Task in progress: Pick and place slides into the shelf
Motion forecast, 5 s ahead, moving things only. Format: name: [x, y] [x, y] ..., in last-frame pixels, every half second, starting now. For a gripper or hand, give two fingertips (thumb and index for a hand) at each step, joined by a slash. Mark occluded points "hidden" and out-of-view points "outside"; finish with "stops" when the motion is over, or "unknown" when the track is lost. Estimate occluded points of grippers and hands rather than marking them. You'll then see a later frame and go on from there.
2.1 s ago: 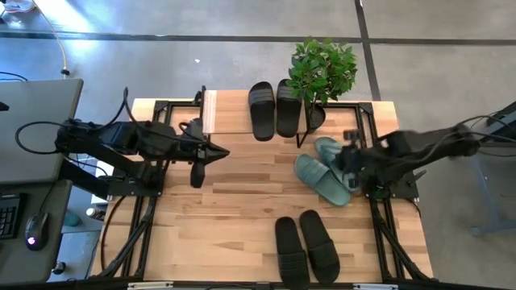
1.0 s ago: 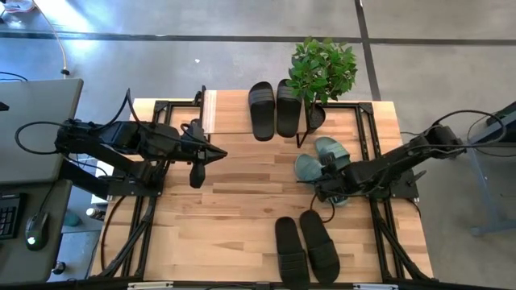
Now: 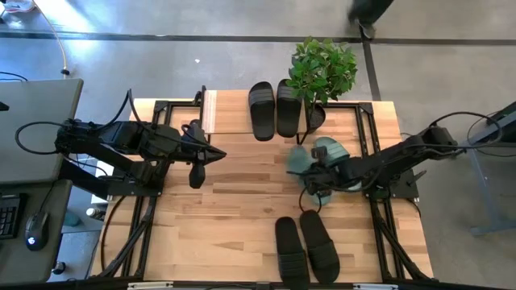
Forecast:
teal slide sandal: [309, 175] [270, 178] [267, 173] [264, 167] [261, 159] stops
hand on the right: outside [464, 11]/[464, 20] [459, 125]/[468, 133] outside outside outside outside outside outside outside outside
robot's right gripper: [308, 167]/[308, 167] [270, 166]/[270, 166] [263, 162]/[263, 162] [266, 149]/[266, 149] [264, 146]/[264, 146] [264, 146]/[264, 146] [263, 148]/[264, 145] [262, 151]/[263, 148] [262, 151]/[263, 147] [263, 157]/[264, 153] [278, 159]/[278, 154]

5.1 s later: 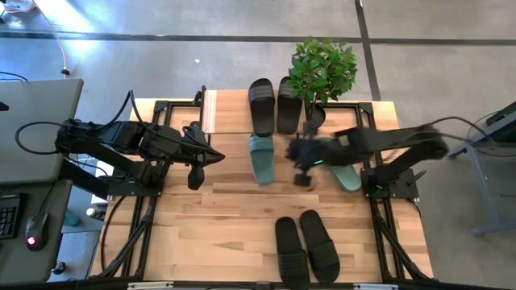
teal slide sandal: [261, 158] [261, 158] [261, 160] [262, 157] [263, 144] [264, 135] stops
robot's left gripper: [225, 158]/[225, 158] [224, 169]/[224, 169] stops
robot's right gripper: [285, 156]/[285, 152] [301, 179]/[301, 179] [264, 194]/[264, 194] [259, 184]/[259, 184] [260, 165]/[260, 165] [259, 160]/[259, 160] [251, 170]/[251, 170] [267, 166]/[267, 166] [334, 162]/[334, 162] [348, 160]/[349, 160] [339, 169]/[343, 162]

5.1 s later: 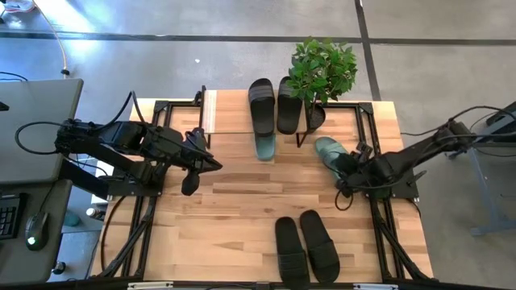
teal slide sandal: [338, 164] [338, 164] [337, 162] [331, 162] [319, 173] [308, 183] [300, 183] [293, 182] [290, 175] [288, 167] [286, 161]
robot's right gripper: [337, 166]/[342, 159] [338, 160]/[342, 154] [338, 155]/[342, 149] [336, 152]/[336, 151] [327, 155]/[327, 155] [289, 171]/[289, 171] [288, 168]/[288, 168] [297, 168]/[297, 168] [298, 158]/[298, 158] [297, 148]/[297, 148] [294, 149]/[294, 149]

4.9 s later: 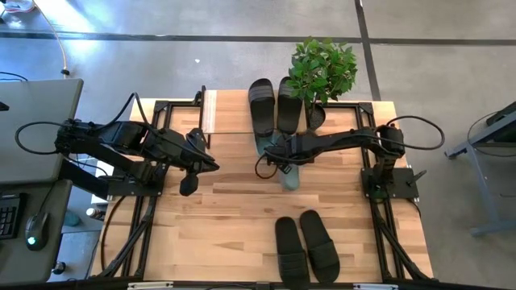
teal slide sandal: [286, 161] [287, 162] [287, 162] [288, 162] [288, 162] [288, 162] [288, 161] [288, 156] [286, 145] [285, 138] [285, 136]
robot's left gripper: [219, 168]/[219, 169] [219, 170]/[219, 171] [219, 170]/[219, 171] [219, 170]/[219, 171] [220, 192]/[220, 193] [244, 205]/[244, 205] stops
robot's right gripper: [295, 149]/[295, 149] [294, 151]/[294, 151] [293, 154]/[295, 151] [292, 156]/[295, 153] [292, 161]/[294, 158] [302, 202]/[303, 200] [293, 201]/[293, 201] [289, 183]/[289, 183] [289, 170]/[289, 170] [290, 162]/[290, 162] [288, 159]/[288, 159]

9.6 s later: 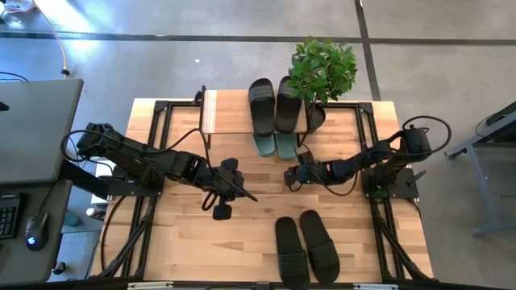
robot's left gripper: [245, 196]/[245, 196] [243, 235]/[243, 235] [258, 240]/[258, 241] [284, 244]/[284, 244] [287, 245]/[287, 246] [283, 245]/[283, 251] [289, 247]/[288, 259] [288, 252]/[288, 263] [286, 255]/[286, 265] [286, 262]/[285, 269] [291, 262]/[291, 262]
robot's right gripper: [288, 168]/[288, 168] [286, 184]/[286, 184] [308, 185]/[308, 185] [319, 193]/[319, 193] [324, 198]/[324, 198] stops

